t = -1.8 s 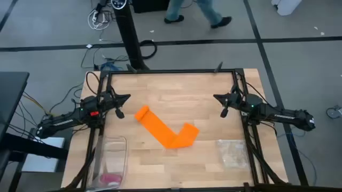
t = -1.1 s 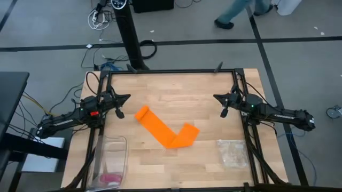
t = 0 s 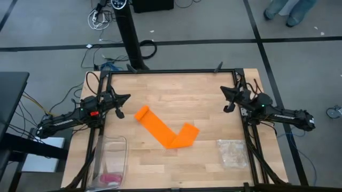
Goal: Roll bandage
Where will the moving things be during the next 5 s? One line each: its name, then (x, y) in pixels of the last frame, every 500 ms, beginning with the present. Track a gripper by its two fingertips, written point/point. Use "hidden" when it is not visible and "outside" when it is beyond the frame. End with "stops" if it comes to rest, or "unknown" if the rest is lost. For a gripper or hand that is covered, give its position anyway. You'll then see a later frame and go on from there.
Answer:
robot's right gripper: (220, 87)/(221, 86) (217, 91)/(217, 90) (211, 96)/(211, 95) (208, 99)/(208, 99) (206, 97)/(206, 96) (204, 98)/(204, 96) (196, 98)/(197, 95) (187, 97)/(187, 95) (183, 121)/(183, 117) (193, 129)/(194, 124) (195, 129)/(196, 126)

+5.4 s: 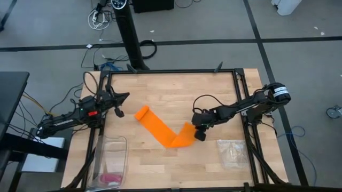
robot's left gripper: (130, 94)/(130, 94) (124, 89)/(124, 89) (126, 92)/(126, 92) (130, 100)/(130, 101) (137, 110)/(137, 113) (138, 112)/(138, 112) (140, 115)/(140, 119) (136, 120)/(139, 121) (135, 121)/(138, 121) (137, 117)/(139, 117) (138, 116)/(140, 116)
robot's right gripper: (196, 129)/(196, 128) (191, 138)/(191, 138) (196, 153)/(196, 152) (193, 156)/(192, 151) (190, 151)/(189, 145) (188, 146)/(188, 142) (188, 146)/(188, 142) (190, 146)/(189, 142) (190, 146)/(189, 142) (189, 144)/(189, 140) (189, 143)/(188, 139)

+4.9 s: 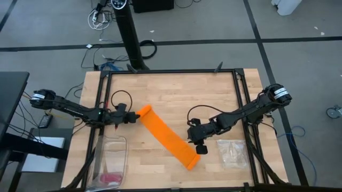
robot's right gripper: (189, 143)/(188, 139) (188, 141)/(187, 138) (187, 140)/(187, 137) (177, 126)/(177, 123) (168, 112)/(168, 110) (156, 106)/(156, 105) stops

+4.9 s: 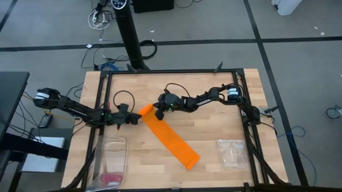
orange bandage: (168, 137) (168, 137) (165, 134) (165, 134) (165, 134) (165, 133) (166, 131) (167, 119) (164, 99) (162, 79) (159, 72)
robot's left gripper: (139, 116)/(142, 117) (139, 113)/(141, 113) (139, 109)/(141, 110) (139, 109)/(142, 110) (144, 109)/(145, 110) (142, 108)/(143, 108) (143, 105)/(143, 106) (150, 94)/(150, 94) (157, 77)/(157, 77) (148, 64)/(149, 64) (145, 63)/(145, 63)
robot's right gripper: (153, 106)/(153, 106) (152, 105)/(152, 105) (153, 106)/(153, 106) (153, 106)/(153, 106) (153, 105)/(153, 105) (149, 108)/(149, 108) (149, 110)/(149, 110) (171, 125)/(170, 124) (181, 141)/(181, 141) (183, 136)/(183, 134) (172, 124)/(172, 124)

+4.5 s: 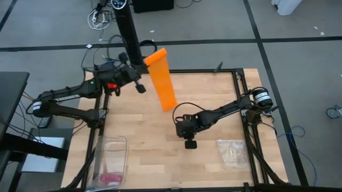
orange bandage: (162, 79) (159, 72) (156, 65) (154, 68) (157, 73) (157, 73) (157, 74) (158, 75) (160, 75) (157, 77) (156, 92)
robot's left gripper: (148, 64)/(149, 64) (145, 63)/(145, 63) (143, 58)/(143, 59) (141, 60)/(141, 60) (141, 62)/(141, 62) (141, 62)/(141, 63) (142, 65)/(142, 66) (142, 66)/(142, 66) (141, 64)/(141, 65) (135, 62)/(135, 62) (131, 65)/(131, 65)
robot's right gripper: (183, 136)/(183, 134) (172, 124)/(172, 124) (172, 112)/(172, 109) (186, 121)/(186, 119) (183, 123)/(183, 121) (176, 115)/(176, 112) (177, 100)/(179, 93) (172, 102)/(172, 94) (172, 107)/(171, 100) (169, 110)/(169, 109) (170, 134)/(170, 133)

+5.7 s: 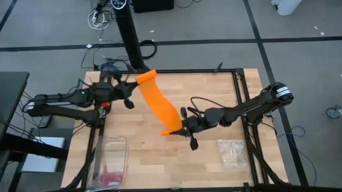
orange bandage: (160, 105) (161, 100) (166, 89) (171, 84) (174, 85) (176, 86) (177, 89) (173, 108) (168, 129) (167, 119) (164, 110)
robot's left gripper: (139, 82)/(140, 83) (142, 89)/(143, 90) (149, 97)/(149, 97) (157, 110)/(157, 110) (162, 124)/(162, 124) (164, 129)/(164, 129) (166, 133)/(166, 133) (166, 134)/(166, 134) (161, 128)/(161, 128) (154, 112)/(154, 112) (150, 102)/(150, 103)
robot's right gripper: (169, 133)/(169, 133) (166, 111)/(166, 111) (168, 80)/(168, 80) (170, 59)/(170, 59) (171, 47)/(172, 47) (172, 43)/(172, 43) (173, 49)/(174, 49) (170, 58)/(175, 53) (181, 73)/(183, 67) (181, 106)/(181, 99) (181, 120)/(180, 111)

